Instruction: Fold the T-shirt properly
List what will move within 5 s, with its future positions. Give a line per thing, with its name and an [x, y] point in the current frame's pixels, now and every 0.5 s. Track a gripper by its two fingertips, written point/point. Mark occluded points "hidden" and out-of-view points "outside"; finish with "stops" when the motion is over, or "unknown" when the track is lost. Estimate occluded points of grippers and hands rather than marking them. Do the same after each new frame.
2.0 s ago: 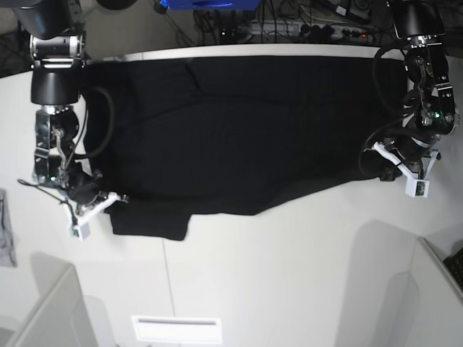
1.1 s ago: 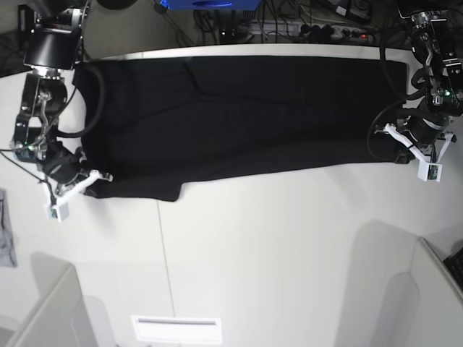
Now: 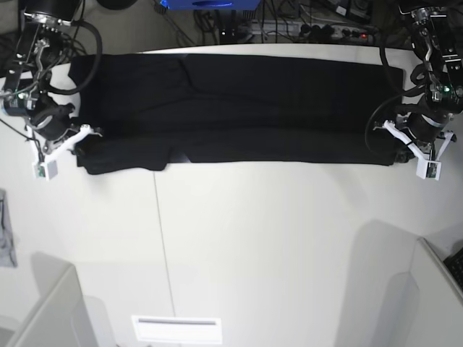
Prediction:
black T-shirt with sun print: [233, 110] [236, 106] [237, 105] [237, 104] [238, 103] [238, 103] [238, 103] [239, 112] [240, 137] [242, 143] [242, 143]
robot's left gripper: [395, 160]/[394, 160] [407, 152]/[406, 152] [405, 140]/[404, 140] [402, 123]/[401, 123] [401, 118]/[400, 118] [417, 121]/[385, 114] [394, 113]/[393, 113] [386, 114]/[386, 114] [390, 143]/[390, 143] [419, 161]/[419, 161] [450, 137]/[418, 149]
robot's right gripper: [83, 157]/[83, 157] [85, 146]/[84, 146] [85, 133]/[85, 133] [87, 123]/[87, 123] [90, 116]/[89, 116] [94, 116]/[77, 112] [97, 120]/[97, 120] [103, 126]/[103, 126] [107, 160]/[107, 160] [106, 180]/[105, 180] [111, 174]/[110, 174]

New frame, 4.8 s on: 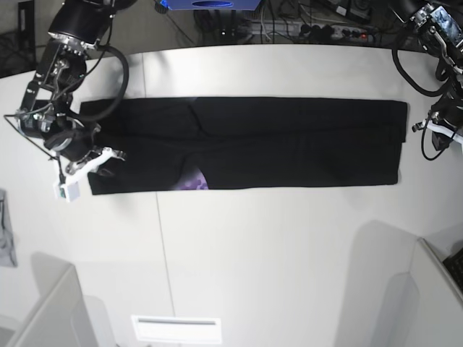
black T-shirt with sun print: [242, 143] [242, 143] [242, 143] [242, 143] [250, 142] [255, 142] [251, 142] [238, 142] [226, 142] [221, 142] [217, 142]
robot's left gripper: [436, 149]/[433, 150] [436, 135]/[406, 147] [413, 141]/[384, 150] [402, 142]/[391, 146] [403, 142]/[402, 143] [413, 143]/[412, 144] [389, 150]/[387, 150] [339, 147]/[336, 147] [295, 144]/[293, 143] [271, 141]/[269, 141] [250, 142]/[248, 141]
robot's right gripper: [111, 177]/[111, 177] [111, 167]/[111, 167] [113, 161]/[112, 161] [112, 159]/[112, 159] [112, 153]/[112, 153] stops

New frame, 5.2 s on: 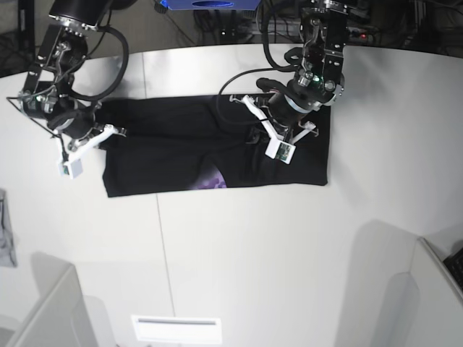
robot's left gripper: [246, 142]/[244, 141] [244, 147]/[242, 146] [244, 152]/[241, 151] [244, 147]/[241, 146] [244, 147]/[241, 146] [218, 155]/[195, 141] [220, 169]/[220, 169] [307, 173]/[307, 173] [235, 131]/[235, 131] [311, 148]/[311, 148] [424, 124]/[424, 124]
robot's right gripper: [112, 152]/[112, 152] [112, 152]/[112, 152] [113, 152]/[112, 152] [113, 152]/[113, 152] [113, 152]/[113, 152] [113, 152]/[113, 152] [111, 152]/[111, 152] [112, 153]/[112, 153] [112, 153]/[112, 153] [103, 158]/[102, 158] [113, 170]/[97, 159]

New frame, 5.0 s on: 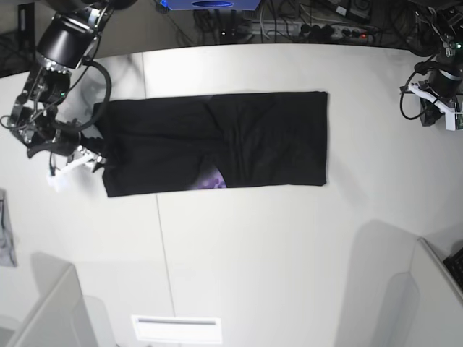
black T-shirt with sun print: [215, 142] [215, 142] [215, 142] [215, 142] [205, 143] [209, 144] [222, 145] [232, 145] [234, 145] [236, 144] [238, 143]
robot's left gripper: [424, 124]/[424, 124] [422, 118]/[421, 118] [385, 130]/[384, 130] [340, 137]/[339, 137] [310, 137]/[310, 137] [292, 142]/[292, 142] [290, 142]/[290, 142] [275, 143]/[274, 143] [277, 143]/[277, 143] [277, 142]/[276, 141] [293, 136]/[293, 135]
robot's right gripper: [113, 170]/[97, 159] [120, 170]/[101, 162] [138, 159]/[120, 152] [131, 153]/[128, 151] [120, 156]/[118, 156] [129, 169]/[127, 169] [170, 170]/[167, 170] [210, 173]/[208, 174] [230, 173]/[227, 174] [249, 175]/[246, 175] [248, 162]/[246, 162]

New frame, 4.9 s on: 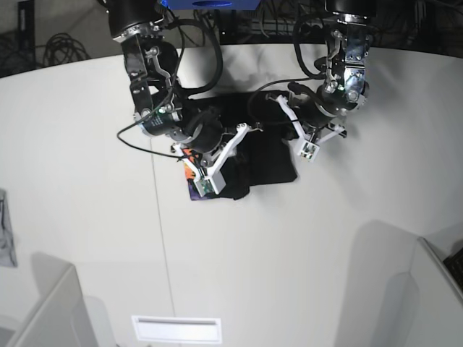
robot's left gripper: [284, 137]/[284, 137] [332, 123]/[332, 123] [374, 109]/[374, 109] [402, 104]/[402, 104] [402, 104]/[401, 104] [401, 104]/[401, 104] [373, 123]/[373, 123] [335, 145]/[308, 145] [306, 145]/[283, 149] [295, 148]/[268, 150] [282, 143]/[279, 143]
robot's right gripper: [246, 163]/[243, 163] [257, 159]/[255, 160] [264, 155]/[252, 156] [280, 157]/[254, 162] [312, 143]/[287, 154] [347, 120]/[324, 142] [241, 164]/[240, 164] [194, 151]/[193, 151] [188, 148]/[187, 148] [182, 151]/[182, 151] [145, 156]/[144, 156]

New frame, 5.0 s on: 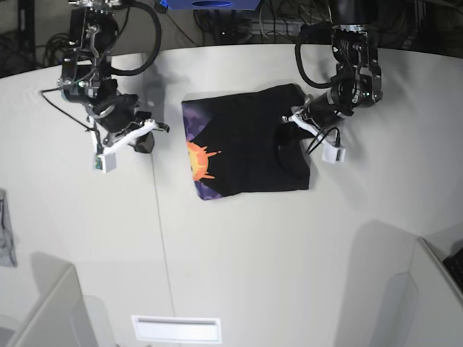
black T-shirt with sun print: [246, 142] [239, 140] [231, 132] [220, 131] [209, 130] [204, 131] stops
robot's left gripper: [282, 143]/[279, 143] [271, 149]/[268, 147] [260, 155]/[258, 152] [229, 157]/[229, 152] [209, 161]/[209, 156] [207, 162]/[207, 158] [205, 161]/[206, 157] [201, 183]/[208, 154] [201, 229]/[205, 187] [245, 251]/[237, 236] [341, 210]/[341, 210]
robot's right gripper: [145, 156]/[144, 156] [115, 143]/[114, 143] [117, 130]/[116, 130] [93, 123]/[92, 122] [94, 117]/[94, 117] [94, 116]/[94, 116] [94, 102]/[94, 102] [96, 103]/[95, 102] [97, 102]/[96, 102] [94, 111]/[93, 110] [101, 112]/[100, 112]

